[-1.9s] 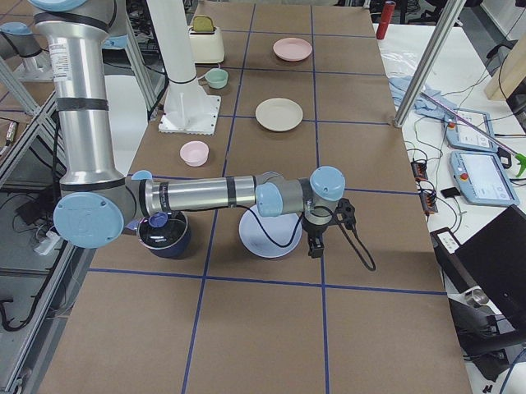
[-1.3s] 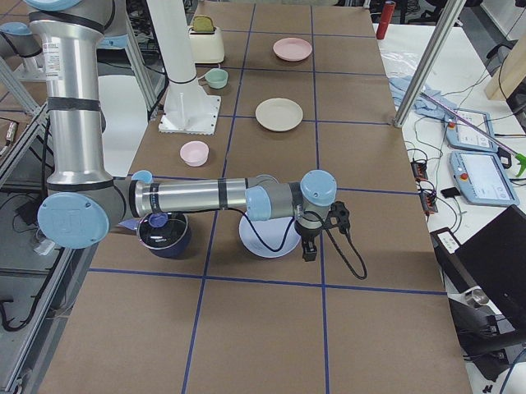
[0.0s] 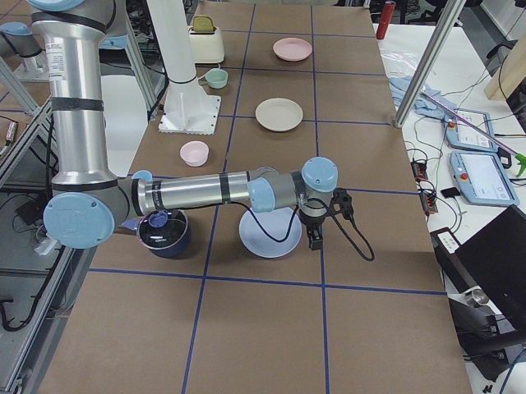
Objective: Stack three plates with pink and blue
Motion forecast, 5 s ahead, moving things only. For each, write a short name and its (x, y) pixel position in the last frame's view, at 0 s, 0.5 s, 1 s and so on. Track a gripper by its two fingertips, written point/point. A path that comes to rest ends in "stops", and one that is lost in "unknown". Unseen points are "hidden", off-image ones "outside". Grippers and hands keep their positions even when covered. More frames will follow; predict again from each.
pink plate: (293, 49) (293, 49) (293, 49) (293, 49) (293, 49) (292, 53) (289, 70) (285, 88) (278, 98) (275, 105) (277, 109)
robot's left gripper: outside/(290, 2) (296, 4)/(291, 10) (296, 18)/(292, 23) (293, 37)/(290, 42) (291, 41)/(289, 45) (292, 46)/(292, 47) (300, 55)/(300, 55) (284, 78)/(284, 79) (275, 89)/(275, 89) (276, 93)/(276, 93) (279, 93)/(278, 96)
robot's right gripper: (303, 221)/(311, 246) (305, 225)/(313, 250) (304, 228)/(311, 253) (301, 232)/(309, 257) (297, 233)/(304, 258) (296, 231)/(302, 256) (295, 229)/(302, 254) (292, 230)/(299, 255) (288, 231)/(294, 255) stops

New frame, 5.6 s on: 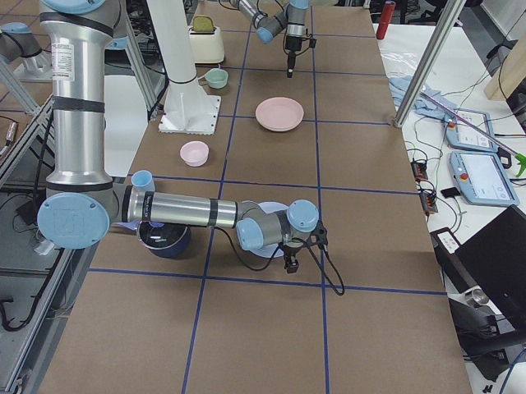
blue plate: (270, 230) (272, 226) (275, 223) (280, 190) (283, 149) (278, 115) (277, 102) (278, 105) (279, 109) stops
robot's left gripper: (288, 77)/(288, 79) (291, 72)/(291, 74) (291, 72)/(291, 74) (293, 64)/(293, 65) (300, 50)/(297, 52) (302, 46)/(299, 48) (302, 45)/(298, 48) (302, 45)/(298, 48) (301, 44)/(298, 47) (305, 28)/(299, 33) (308, 5)/(301, 11)
robot's right gripper: (281, 242)/(287, 267) (277, 245)/(281, 268) (280, 250)/(281, 254) (285, 223)/(285, 224) (286, 162)/(286, 163) (273, 122)/(272, 123) (269, 118)/(269, 118) (274, 120)/(273, 122) (282, 120)/(279, 132) (300, 162)/(298, 181) (306, 221)/(310, 247)

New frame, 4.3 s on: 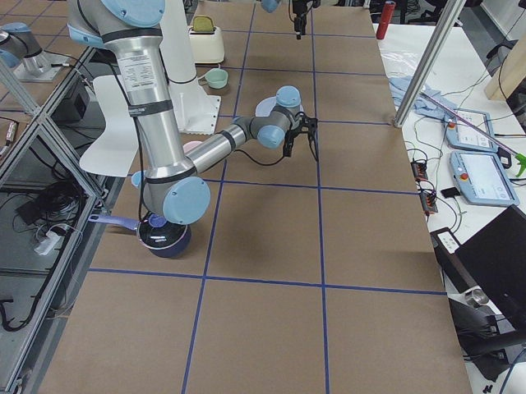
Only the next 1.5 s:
robot's left gripper: (303, 38)/(298, 42) (307, 13)/(301, 19) outside/(301, 6) outside
robot's right gripper: (293, 138)/(289, 156) (306, 199)/(307, 221) (304, 235)/(310, 262) (304, 236)/(310, 263)

